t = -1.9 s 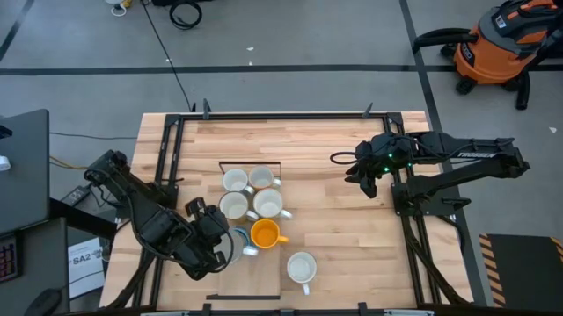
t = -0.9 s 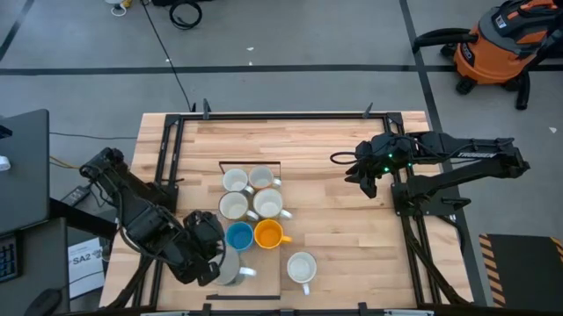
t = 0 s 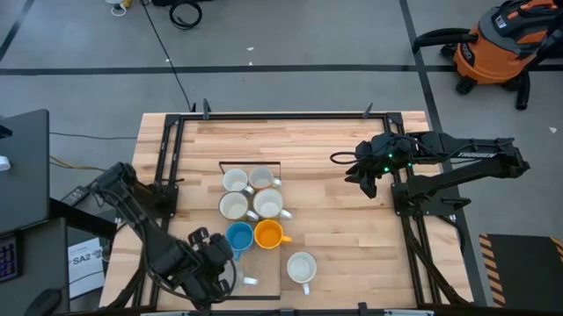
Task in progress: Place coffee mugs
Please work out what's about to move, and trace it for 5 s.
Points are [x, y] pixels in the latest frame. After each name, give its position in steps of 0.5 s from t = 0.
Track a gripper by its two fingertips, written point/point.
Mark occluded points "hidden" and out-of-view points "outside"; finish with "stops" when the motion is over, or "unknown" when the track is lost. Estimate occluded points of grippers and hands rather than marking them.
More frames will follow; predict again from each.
robot's left gripper: [225, 261]/[225, 263] [224, 262]/[225, 263] [225, 259]/[226, 263] [228, 258]/[231, 265] [230, 265]/[233, 271] [229, 265]/[232, 271] [230, 267]/[231, 269] [230, 265]/[232, 271] [228, 262]/[231, 271] [227, 258]/[231, 267] [249, 211]/[254, 219]

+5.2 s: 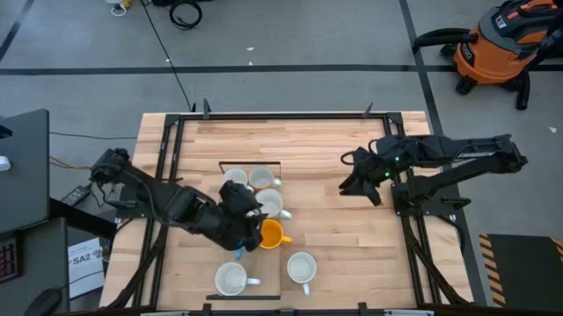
red-brown mug with white interior: [302, 269] [302, 269] [302, 269] [302, 269] [302, 269] [303, 271] [305, 273] [306, 275] [304, 272] [289, 260] [282, 262]
robot's left gripper: [262, 206]/[267, 215] [270, 214]/[274, 223] [269, 219]/[273, 228] [269, 219]/[273, 228] [269, 219]/[273, 228] [269, 219]/[273, 228] [269, 219]/[273, 228] [262, 226]/[264, 237] [233, 241]/[234, 252] [229, 246]/[230, 257] [229, 246]/[230, 258]
robot's right gripper: [340, 193]/[339, 188] [334, 235]/[333, 230] [329, 265]/[331, 260] [318, 257]/[320, 252] [312, 255]/[314, 250] [310, 262]/[312, 257] [310, 261]/[312, 258] [311, 260]/[311, 260] [309, 258]/[309, 257] [293, 241]/[293, 240] [283, 250]/[283, 250]

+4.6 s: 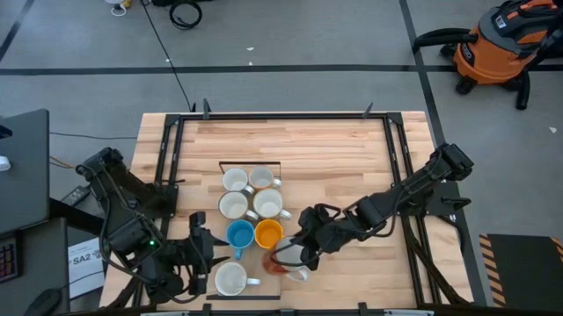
red-brown mug with white interior: [286, 257] [281, 263] [276, 269] [274, 270] [274, 270] [270, 271] [265, 270] stops
robot's left gripper: [229, 246]/[230, 257] [229, 246]/[230, 258] [230, 246]/[230, 258] [230, 246]/[230, 258] [230, 246]/[230, 258] [230, 246]/[230, 258] [230, 247]/[230, 258] [254, 244]/[253, 256] [271, 195]/[270, 208] [233, 181]/[233, 192] [218, 176]/[218, 186]
robot's right gripper: [291, 240]/[291, 240] [282, 252]/[282, 252] [278, 253]/[278, 252] [276, 255]/[277, 252] [275, 255]/[276, 253] [273, 259]/[275, 253] [274, 265]/[276, 257] [296, 257]/[294, 246] [362, 214]/[353, 204] [383, 176]/[378, 167] [383, 181]/[378, 173]

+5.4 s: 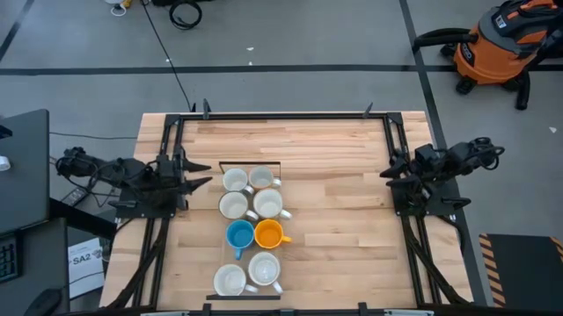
robot's left gripper: [212, 168]/[213, 178] [209, 167]/[210, 175] [213, 168]/[215, 177] [213, 166]/[215, 174] [217, 170]/[218, 177] [219, 177]/[220, 186] stops
robot's right gripper: [385, 183]/[379, 176] [376, 187]/[372, 180] [363, 193]/[359, 187] [353, 185]/[352, 178] [349, 181]/[349, 173] stops

